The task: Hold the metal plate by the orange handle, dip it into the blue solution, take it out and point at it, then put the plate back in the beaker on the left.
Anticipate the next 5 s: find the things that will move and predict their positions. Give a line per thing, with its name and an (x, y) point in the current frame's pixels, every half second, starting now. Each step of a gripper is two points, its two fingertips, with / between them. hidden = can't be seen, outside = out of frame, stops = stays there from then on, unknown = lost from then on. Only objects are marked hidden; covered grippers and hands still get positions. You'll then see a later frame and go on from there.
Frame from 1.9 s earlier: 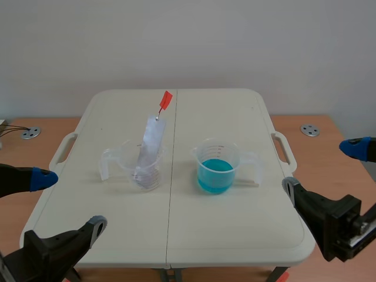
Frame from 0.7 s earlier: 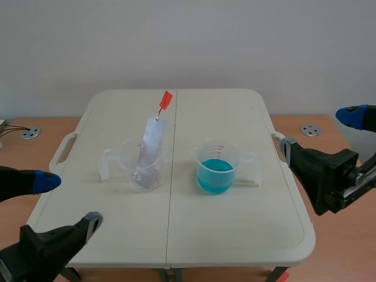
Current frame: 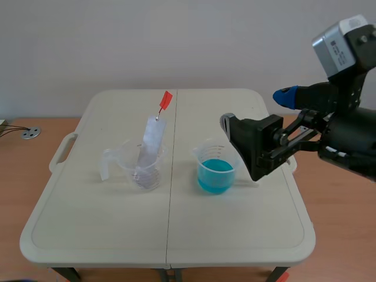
metal plate with orange handle: (151, 147) (151, 147) (151, 147) (151, 147) (151, 147) (151, 147) (151, 147) (150, 146) (144, 140) (135, 137) (129, 130)
robot's right gripper: (229, 120)/(278, 99) (197, 108)/(243, 95) (176, 106)/(218, 100) (149, 100)/(191, 97) (137, 104)/(178, 102) (136, 103)/(171, 102) (145, 103)/(163, 102) (154, 101)/(155, 101) (138, 96)/(139, 96) (124, 99)/(125, 99) (115, 89)/(116, 89)

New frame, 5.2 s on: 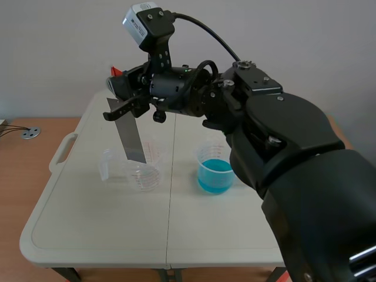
metal plate with orange handle: (128, 125) (123, 99) (133, 87) (162, 74) (194, 72) (222, 77) (240, 78) (237, 84) (232, 82) stops
robot's left gripper: outside outside outside outside (42, 222)/(42, 222) (86, 164)/(86, 164) (145, 150)/(145, 150) (176, 131)/(176, 131) (201, 127)/(201, 127) (204, 125)/(204, 125) (193, 122)/(193, 122)
robot's right gripper: (111, 81)/(112, 80) (101, 48)/(102, 47) (118, 19)/(119, 18) outside (190, 3)/(191, 3) (226, 13)/(227, 13) (243, 10)/(244, 9) (243, 19)/(244, 19) (237, 19)/(238, 18) stops

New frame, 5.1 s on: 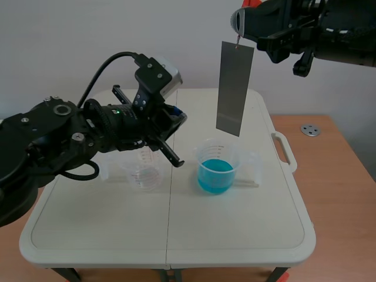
metal plate with orange handle: (234, 82) (235, 82) (231, 88) (229, 103) (227, 119) (223, 137) (222, 147) stops
robot's left gripper: (181, 117)/(181, 117) (93, 135)/(93, 135) (2, 232)/(2, 232) outside outside outside outside stops
robot's right gripper: (237, 19)/(238, 18) (237, 19)/(238, 18) (233, 29)/(234, 29) (231, 52)/(232, 52) (235, 71)/(236, 70) (226, 95)/(227, 95) (224, 110)/(225, 110) stops

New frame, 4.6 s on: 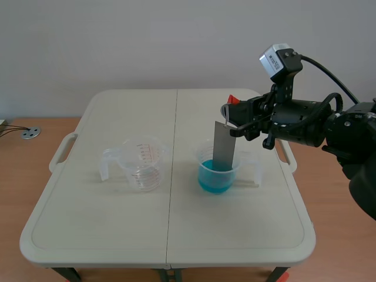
metal plate with orange handle: (223, 149) (223, 149) (224, 149) (225, 148) (223, 139) (221, 117) (221, 99) (223, 89) stops
robot's left gripper: outside outside outside outside outside outside (24, 209)/(24, 209) (80, 123)/(80, 123) (155, 121)/(155, 121) (178, 134)/(178, 134) (196, 130)/(196, 130)
robot's right gripper: (226, 111)/(226, 111) (226, 111)/(226, 111) (226, 111)/(226, 110) (228, 109)/(229, 109) (223, 96)/(224, 95) (219, 76)/(219, 75) (221, 48)/(222, 47) (224, 30)/(225, 30) stops

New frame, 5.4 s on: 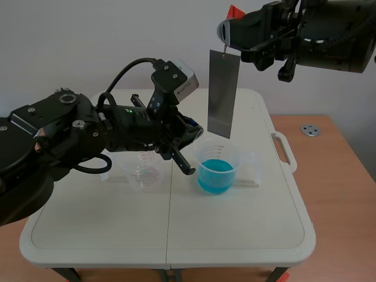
metal plate with orange handle: (223, 88) (223, 88) (223, 88) (223, 88) (224, 75) (193, 62) (163, 50) (138, 46) (133, 74) (123, 100) (123, 111)
robot's left gripper: (199, 130)/(199, 130) (198, 130)/(198, 130) (134, 126)/(134, 126) (43, 154)/(43, 154) outside outside outside outside stops
robot's right gripper: (223, 29)/(224, 29) (223, 29)/(224, 29) (223, 29)/(224, 29) (223, 29)/(224, 29) (224, 14)/(225, 13) outside outside outside (112, 12)/(113, 12) (102, 46)/(103, 46) (104, 54)/(105, 53)

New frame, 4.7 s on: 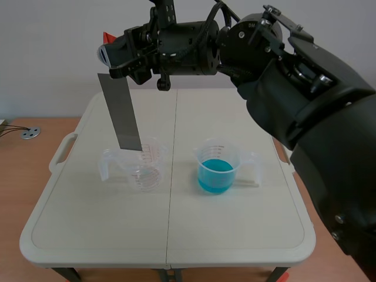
metal plate with orange handle: (120, 107) (125, 114) (130, 122) (132, 140) (133, 154) (134, 151) (140, 147) (144, 146) stops
robot's left gripper: outside outside outside outside outside outside outside outside outside/(19, 269) outside/(57, 184) (36, 105)/(93, 152)
robot's right gripper: (103, 52)/(104, 52) (104, 54)/(105, 54) (116, 74)/(117, 73) (119, 95)/(120, 94) (120, 115)/(121, 115) (117, 125)/(128, 120) (131, 102)/(166, 94) (152, 87)/(188, 80) (205, 97)/(240, 82) (231, 130)/(269, 104) (246, 163)/(285, 133)

